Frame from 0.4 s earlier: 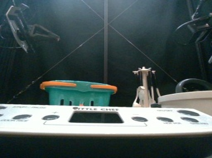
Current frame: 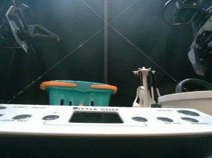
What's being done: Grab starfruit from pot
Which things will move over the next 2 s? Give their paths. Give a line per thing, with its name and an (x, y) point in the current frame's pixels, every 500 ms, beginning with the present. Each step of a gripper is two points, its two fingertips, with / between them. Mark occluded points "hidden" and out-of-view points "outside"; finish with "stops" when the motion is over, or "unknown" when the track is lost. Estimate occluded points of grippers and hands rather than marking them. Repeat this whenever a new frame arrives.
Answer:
right gripper: (201, 75)/(211, 72) (185, 83)/(211, 80) (181, 94)/(208, 92) (185, 103)/(209, 101) (184, 106)/(203, 106)

